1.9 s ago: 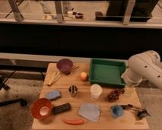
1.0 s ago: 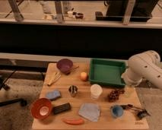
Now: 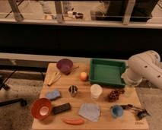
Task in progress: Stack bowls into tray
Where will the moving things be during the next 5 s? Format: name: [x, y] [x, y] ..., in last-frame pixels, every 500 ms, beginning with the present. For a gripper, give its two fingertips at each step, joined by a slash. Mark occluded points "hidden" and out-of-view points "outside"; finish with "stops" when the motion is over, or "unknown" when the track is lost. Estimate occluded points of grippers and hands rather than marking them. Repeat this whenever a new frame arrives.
robot's right gripper: [126, 95]/[122, 77] [126, 95]/[122, 77] [126, 95]/[122, 77] [126, 95]/[122, 77] [126, 95]/[122, 77] [125, 100]/[118, 81] [118, 105]/[110, 85] [110, 111]/[100, 92] [103, 117]/[91, 98] [97, 122]/[84, 104] [87, 127]/[73, 109]

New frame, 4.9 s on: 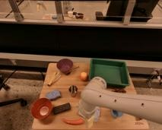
robot's right gripper: [89, 126]/[75, 108] [83, 128]/[69, 111] [79, 128]/[65, 112] [75, 128]/[60, 112] outside/[54, 114] outside/[48, 117] outside/[42, 118] outside/[39, 117] [53, 128]/[37, 115] [53, 126]/[37, 114] [52, 126]/[37, 112]

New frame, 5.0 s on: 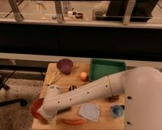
red bowl: [42, 109] [42, 109] [42, 109] [41, 110] [42, 109] [42, 107] [40, 104] [36, 99] [35, 92] [36, 84] [40, 76]
robot's right gripper: [52, 126]/[37, 112] [52, 126]/[38, 112] [51, 124]/[39, 112] [47, 119]/[44, 116] [47, 117]/[46, 116] [48, 116]/[47, 115] [46, 113]/[45, 112] [42, 108]/[41, 107] [40, 101]/[39, 100] [41, 92]/[40, 91] [44, 84]/[44, 83]

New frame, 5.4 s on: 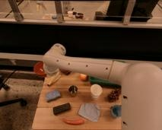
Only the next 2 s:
red bowl: [43, 69] [45, 61] [51, 59] [55, 58] [57, 58]
robot's right gripper: [47, 76]/[46, 75] [49, 68]/[48, 67] [55, 65]/[55, 64] [57, 65]/[57, 64] [61, 64]/[61, 63]

